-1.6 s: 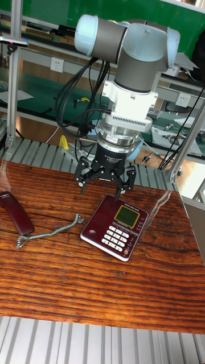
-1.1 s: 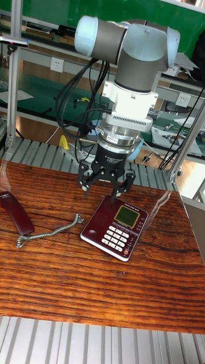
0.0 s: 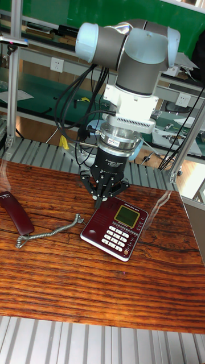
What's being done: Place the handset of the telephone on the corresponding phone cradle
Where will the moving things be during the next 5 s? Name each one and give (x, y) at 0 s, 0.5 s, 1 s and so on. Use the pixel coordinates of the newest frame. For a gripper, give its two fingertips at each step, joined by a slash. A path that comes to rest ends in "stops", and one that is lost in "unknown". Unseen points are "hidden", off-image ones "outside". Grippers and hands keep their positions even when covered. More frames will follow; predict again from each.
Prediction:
black two-finger gripper: (96, 208)/(98, 209) (94, 208)/(96, 209) (92, 208)/(94, 209) (91, 208)/(93, 209) (87, 212)/(89, 213) (85, 215)/(87, 215) (85, 217)/(87, 217) (87, 214)/(89, 215) (89, 211)/(92, 211) (77, 207)/(82, 208) (54, 204)/(63, 204)

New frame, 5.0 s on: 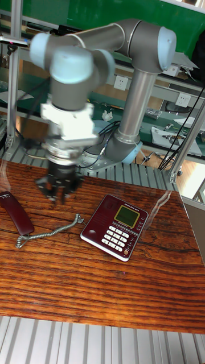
black two-finger gripper: (54, 204)/(63, 204) (38, 202)/(50, 202) (21, 199)/(36, 199) (13, 197)/(30, 197) (10, 195)/(28, 193) (7, 193)/(26, 190) (3, 192)/(23, 190) (0, 195)/(19, 192) (0, 199)/(18, 196) (0, 202)/(19, 199) (0, 203)/(19, 200)

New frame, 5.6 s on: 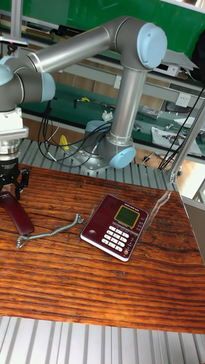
maroon telephone handset: (16, 213) (16, 213) (16, 213) (16, 213) (16, 213) (16, 213) (16, 213) (18, 211) (31, 208) (42, 205) (45, 202)
black two-finger gripper: (0, 204)/(18, 200) (0, 204)/(18, 200) (0, 205)/(17, 200) (0, 205)/(17, 200) (0, 206)/(17, 200) (1, 207)/(18, 200) (2, 206)/(19, 200) (3, 205)/(19, 199) (20, 198)/(36, 195) (33, 192)/(51, 191) (37, 189)/(55, 189)

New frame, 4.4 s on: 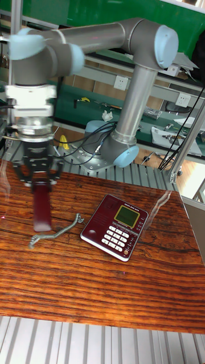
maroon telephone handset: (42, 206) (44, 203) (46, 200) (49, 197) (60, 199) (74, 202) (87, 205) (91, 208) (96, 211) (95, 211) (94, 210)
black two-finger gripper: (33, 193)/(50, 192) (37, 189)/(54, 190) (40, 186)/(58, 188) (44, 183)/(61, 186) (57, 185)/(73, 188) (72, 187)/(88, 192) (86, 189)/(101, 195) (90, 193)/(105, 199) (95, 196)/(110, 202) (95, 196)/(109, 203) (93, 196)/(108, 203)

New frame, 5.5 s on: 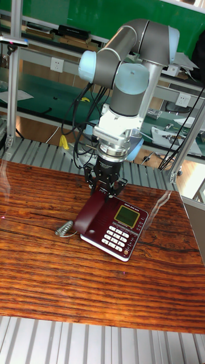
maroon telephone handset: (92, 210) (97, 213) (100, 216) stops
black two-finger gripper: (92, 195)/(106, 202) (97, 199)/(111, 206) (101, 201)/(116, 209) (101, 201)/(115, 208) stops

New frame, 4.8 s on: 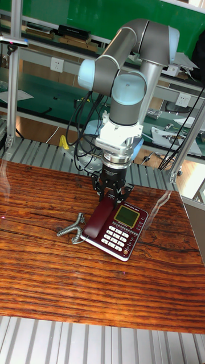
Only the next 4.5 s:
black two-finger gripper: (100, 202)/(114, 208) (100, 202)/(114, 208) (100, 202)/(114, 208) (100, 203)/(114, 209) (100, 203)/(114, 209) (100, 203)/(114, 209) (99, 203)/(114, 209) (97, 202)/(115, 209) (98, 200)/(115, 206) (99, 198)/(116, 203)

